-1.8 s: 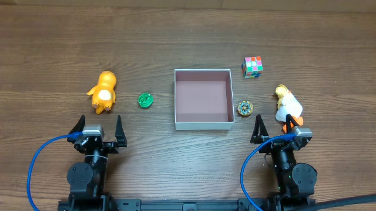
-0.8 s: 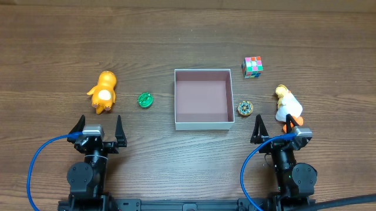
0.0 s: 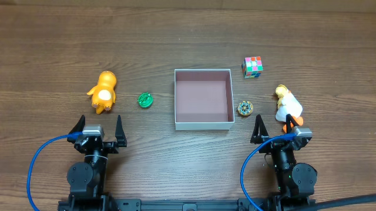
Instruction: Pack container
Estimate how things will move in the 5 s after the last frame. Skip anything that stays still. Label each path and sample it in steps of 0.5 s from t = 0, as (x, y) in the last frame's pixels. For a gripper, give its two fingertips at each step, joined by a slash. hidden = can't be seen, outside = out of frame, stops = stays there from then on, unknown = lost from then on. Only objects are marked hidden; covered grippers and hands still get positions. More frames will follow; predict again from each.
robot's right gripper: (258, 117)/(286, 116) (259, 116)/(287, 116) (259, 115)/(288, 111) (282, 91)/(319, 93) (276, 79)/(312, 72) (280, 71)/(314, 64) (279, 48)/(310, 46) (265, 55)/(291, 56) (251, 52)/(279, 49) (246, 65)/(272, 64) (244, 58)/(270, 58)

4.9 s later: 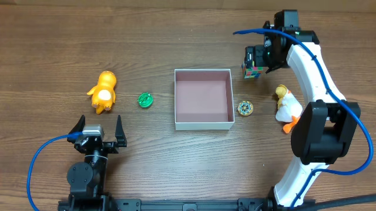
robot's right gripper: (245, 61)/(271, 60) (243, 59)/(268, 58) (243, 59)/(268, 59) (243, 58)/(268, 58) (245, 58)/(270, 57) (241, 63)/(266, 60) (240, 67)/(264, 65) (239, 71)/(263, 69) (241, 70)/(260, 68) (246, 70)/(259, 68) (247, 67)/(260, 66)

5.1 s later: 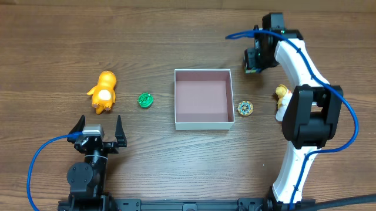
multicolored puzzle cube: (253, 63) (260, 48) (260, 53) (248, 63) (233, 69) (219, 74) (219, 77) (216, 81) (221, 88) stops
robot's right gripper: (247, 63)/(261, 61) (255, 45)/(271, 45) (257, 54)/(273, 56) (221, 63)/(238, 64) (209, 68)/(225, 68) (210, 75)/(227, 75) (210, 77)/(226, 77) (208, 82)/(225, 82) (214, 92)/(232, 91) (206, 83)/(222, 83) (205, 85)/(221, 84)

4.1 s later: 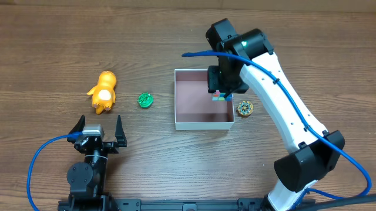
multicolored puzzle cube: (222, 90) (221, 87) (220, 85) (219, 83) (217, 84) (216, 85) (216, 84) (215, 84) (215, 83) (215, 87) (214, 88)
robot's right gripper: (212, 88)/(229, 88) (207, 87)/(222, 86) (207, 83)/(222, 83) stops

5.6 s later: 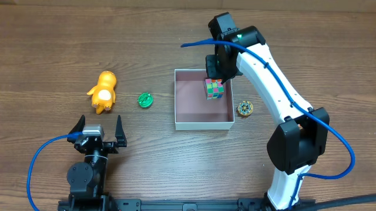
robot's right gripper: (216, 76)/(218, 75) (212, 81)/(212, 81) (208, 89)/(208, 89) (202, 93)/(202, 93) (201, 91)/(201, 91) (201, 92)/(202, 92) (204, 92)/(204, 91) (205, 88)/(206, 88) (206, 86)/(208, 85) (208, 84)/(209, 83) (209, 82)/(210, 82)

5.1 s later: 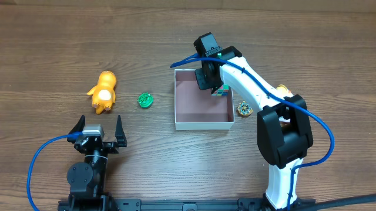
robot's right gripper: (209, 82)/(210, 82) (209, 82)/(211, 82) (208, 81)/(210, 81) (207, 50)/(215, 48) (258, 34)/(291, 37) (284, 78)/(317, 82) (283, 98)/(312, 99) (278, 101)/(305, 99) (273, 108)/(298, 107) (270, 115)/(295, 114) (277, 114)/(288, 113)

